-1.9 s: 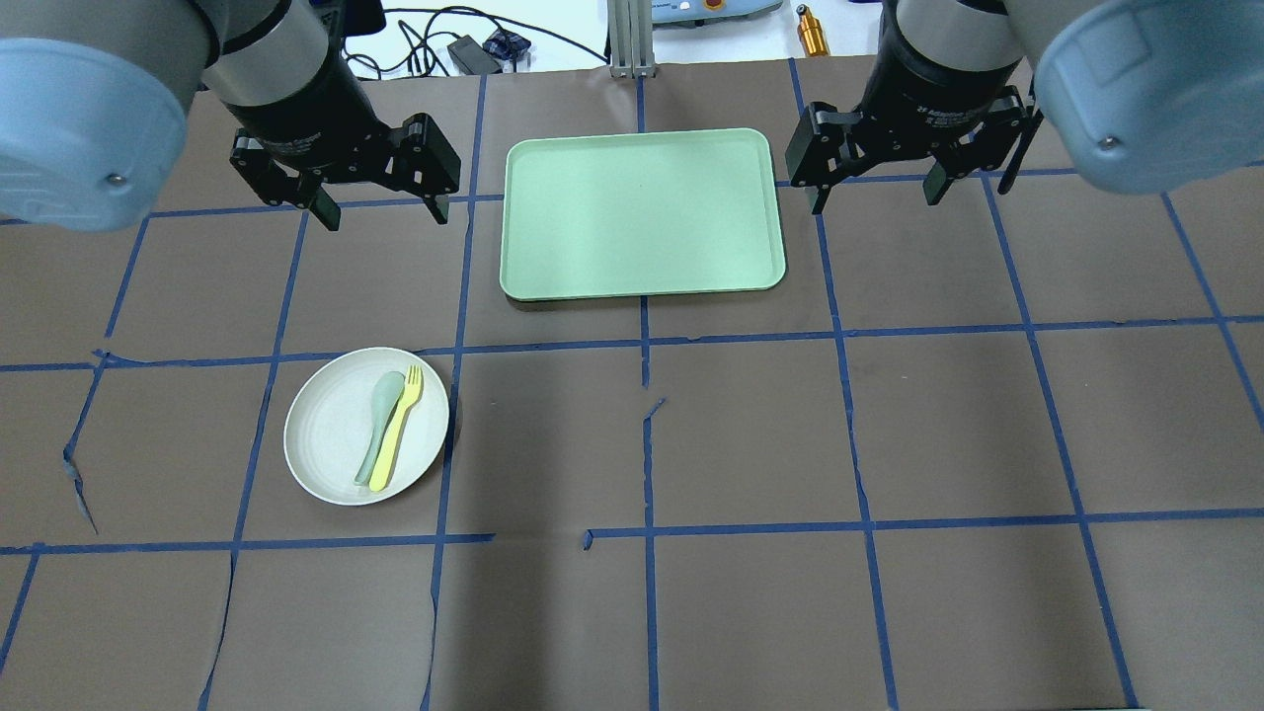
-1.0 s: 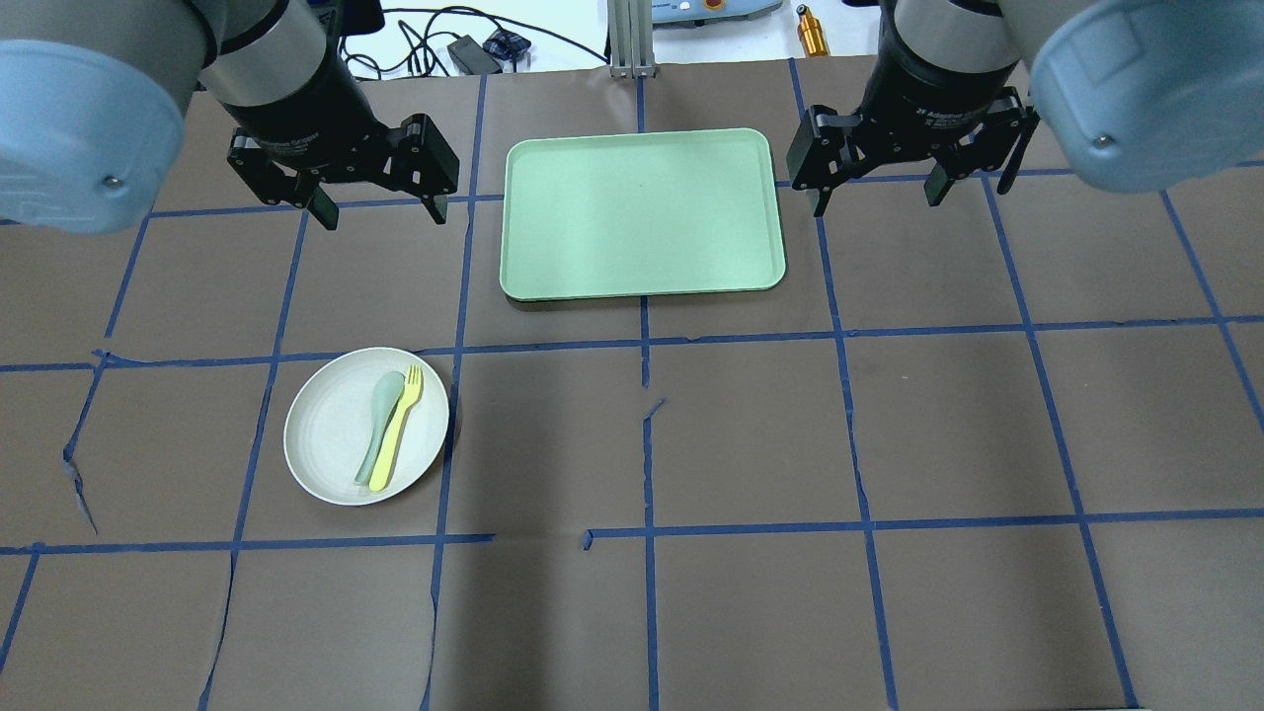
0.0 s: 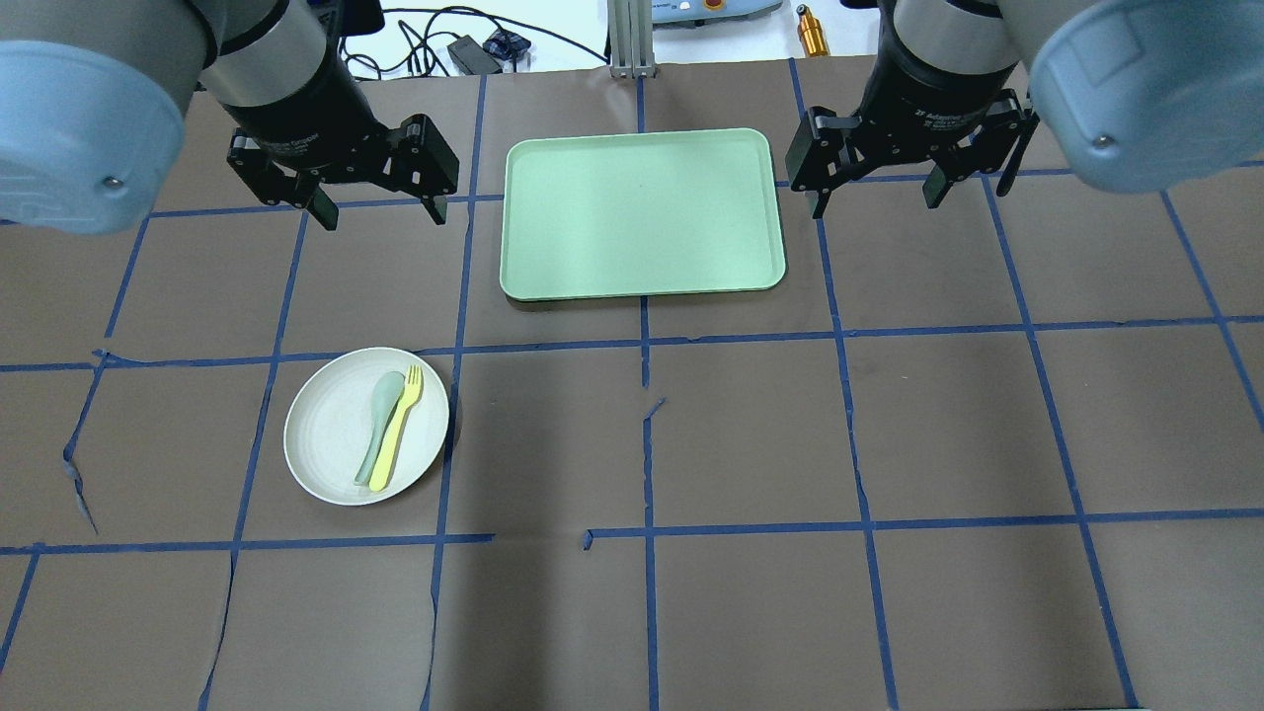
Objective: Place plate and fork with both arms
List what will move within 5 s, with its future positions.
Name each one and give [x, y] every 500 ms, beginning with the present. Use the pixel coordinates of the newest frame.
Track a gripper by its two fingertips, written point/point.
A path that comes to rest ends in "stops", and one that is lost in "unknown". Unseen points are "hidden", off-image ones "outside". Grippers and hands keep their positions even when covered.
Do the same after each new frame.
white round plate: [367, 427] [367, 427] [367, 427] [367, 427] [360, 421] [388, 386] [470, 288] [564, 214] [617, 203] stops
yellow fork: [397, 429] [397, 429] [397, 429] [397, 429] [390, 421] [417, 387] [495, 290] [585, 217] [637, 206] stops
pale green spoon: [379, 425] [379, 425] [379, 425] [379, 425] [372, 421] [399, 388] [476, 294] [566, 223] [617, 213] stops
robot's left gripper: [338, 222]/[438, 215] [330, 254]/[425, 247] [271, 347]/[348, 342] [262, 411]/[322, 405] [289, 426]/[300, 425] [299, 407]/[306, 407] [371, 313]/[373, 312] [496, 207]/[499, 206] [553, 211]/[556, 210] [540, 206]/[561, 201] [440, 185]/[507, 177]

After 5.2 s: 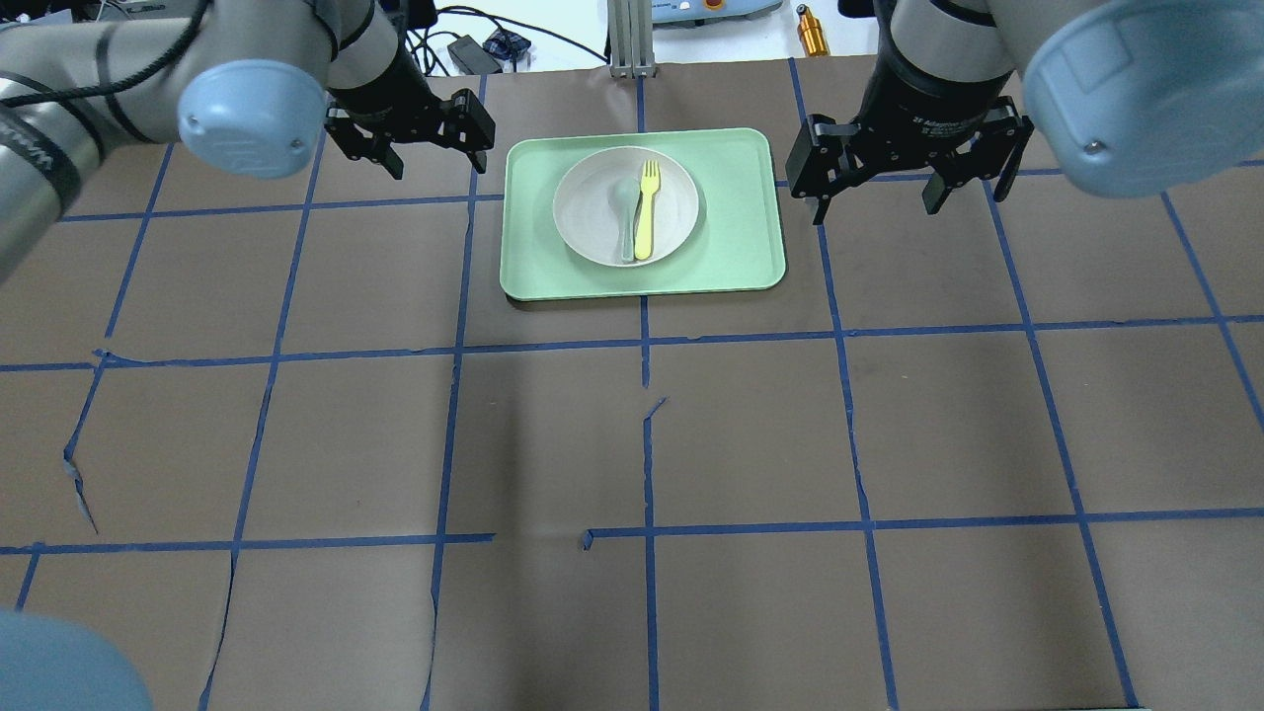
robot's left gripper: [404, 174]/[479, 167] [354, 215]/[451, 206] [347, 266]/[447, 259] [348, 267]/[448, 260] [350, 266]/[450, 259] stops
robot's right gripper: [819, 214]/[923, 206] [819, 212]/[924, 204] [817, 212]/[921, 205] [795, 195]/[895, 189] [674, 178]/[750, 170] [649, 195]/[716, 193] [642, 194]/[704, 193] [647, 206]/[684, 205] [636, 219]/[673, 217] [637, 226]/[670, 225] [648, 228]/[659, 228]

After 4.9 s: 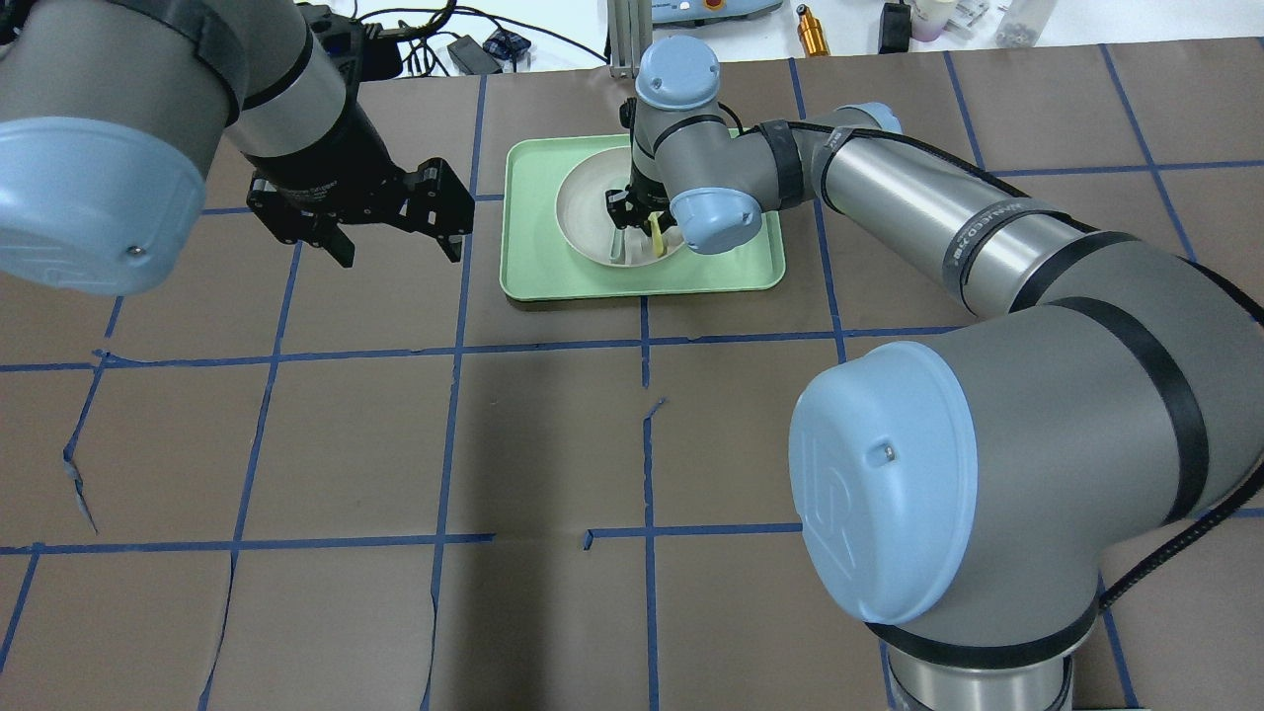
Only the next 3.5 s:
yellow fork: [652, 207] [660, 196] [706, 164] [735, 180] [726, 208] stops
robot's right gripper: [646, 228]/[661, 228] [649, 213]/[658, 213] [698, 179]/[707, 178] [731, 198]/[742, 197] [727, 224]/[741, 223] [722, 190]/[785, 177] [806, 185]/[891, 174] [866, 219]/[971, 211]

